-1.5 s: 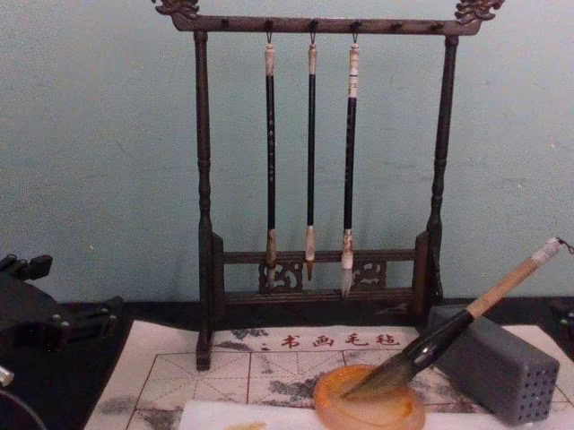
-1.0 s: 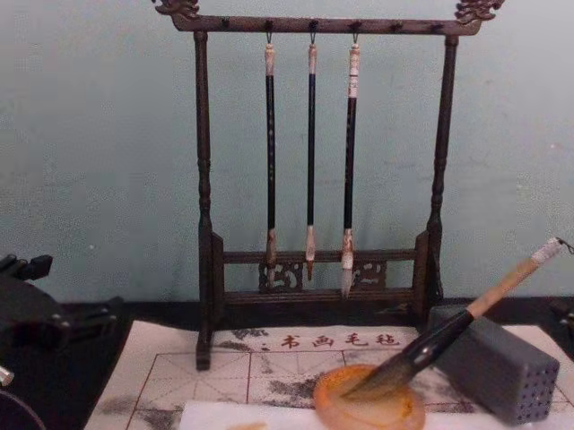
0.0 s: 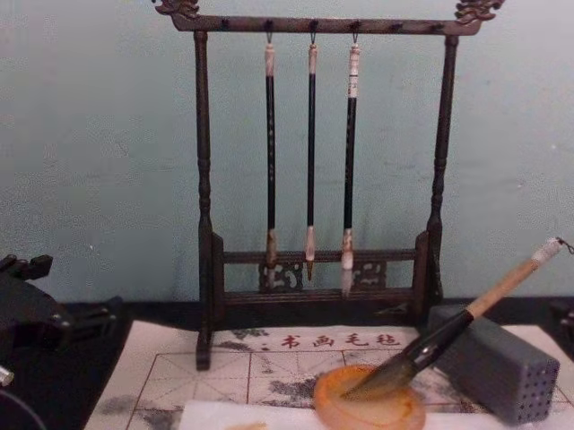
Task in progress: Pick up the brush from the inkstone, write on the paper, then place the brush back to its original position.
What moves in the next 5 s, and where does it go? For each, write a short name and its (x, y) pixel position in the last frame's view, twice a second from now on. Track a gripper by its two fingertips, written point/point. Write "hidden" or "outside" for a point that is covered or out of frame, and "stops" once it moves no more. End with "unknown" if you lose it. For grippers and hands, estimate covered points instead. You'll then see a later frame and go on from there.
right gripper: (554, 312)/(572, 315) (554, 312)/(572, 315) (554, 312)/(572, 315) (553, 309)/(572, 312) (550, 303)/(572, 307) (537, 294)/(565, 305) (510, 278)/(546, 309) (483, 263)/(526, 312) (469, 258)/(513, 310) (465, 258)/(508, 310) (465, 258)/(507, 310)

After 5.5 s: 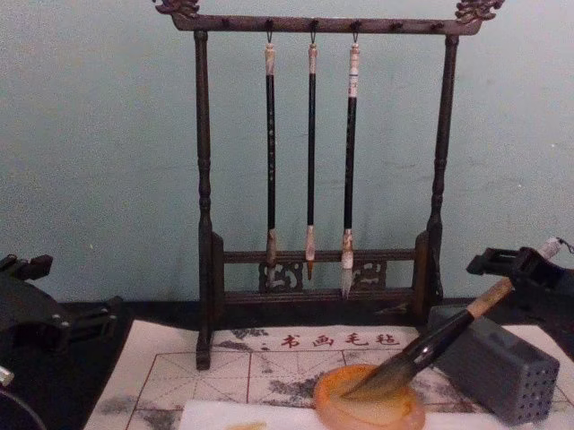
large calligraphy brush with wooden handle: (449, 322) (449, 319) (449, 310) (449, 301) (451, 281) (456, 266) (460, 269) (467, 281) (483, 275) (500, 264) (522, 256)
right gripper: (472, 266)/(500, 299) (483, 275)/(493, 281) (481, 263)/(491, 267) (479, 250)/(490, 254) (475, 227)/(487, 228) (471, 210)/(485, 211) (470, 216)/(486, 212) (474, 228)/(492, 220) (492, 218)/(510, 211) (513, 204)/(531, 197) (536, 192)/(554, 187)

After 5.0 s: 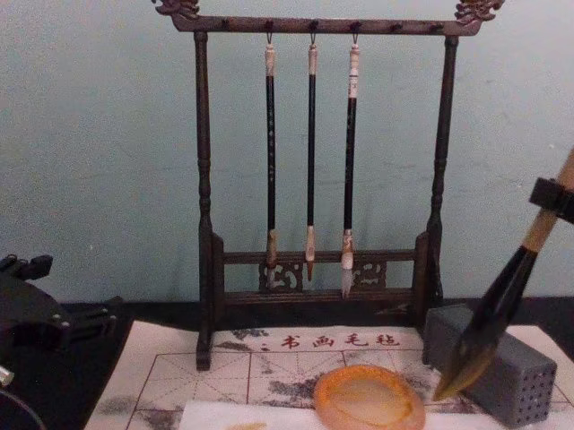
large calligraphy brush with wooden handle: (522, 256) (555, 280) (557, 305) (551, 311) (547, 316) (546, 321) (547, 325) (557, 326) (566, 326) (572, 326) (570, 303)
right gripper: (536, 192)/(554, 187) (566, 211)/(572, 206) (565, 237)/(572, 233) (556, 244)/(571, 239) (551, 250)/(568, 244) (550, 254)/(567, 248) (551, 258)/(567, 252) (560, 258)/(572, 252) (567, 258)/(572, 254) outside outside

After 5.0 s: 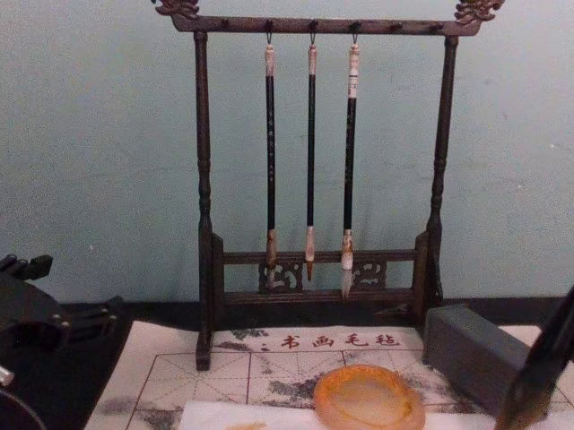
large calligraphy brush with wooden handle: (570, 303) (534, 231) (483, 228) (458, 271) (442, 304) (440, 316) (439, 321) (441, 322) (444, 327) stops
right gripper: outside (552, 160)/(567, 161) (509, 168)/(522, 173) (489, 215)/(501, 222) (475, 254)/(486, 261) (472, 268)/(483, 275) (472, 272)/(484, 280) (468, 268)/(489, 290) (460, 257)/(497, 311) (456, 252)/(499, 314) (479, 254)/(529, 314)

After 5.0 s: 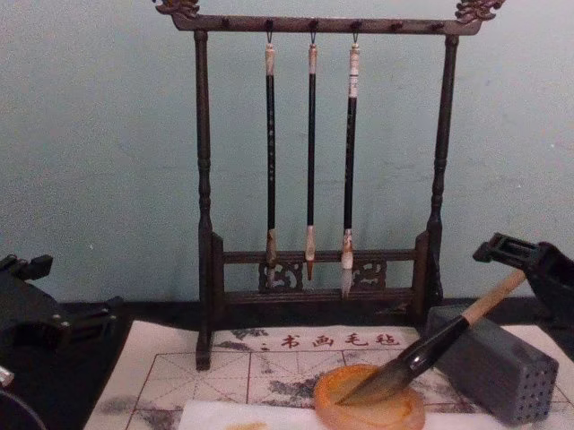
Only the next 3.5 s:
right gripper: (479, 254)/(529, 314) (493, 288)/(561, 315) (479, 349)/(548, 334) (480, 355)/(549, 335) (482, 360)/(551, 336) stops

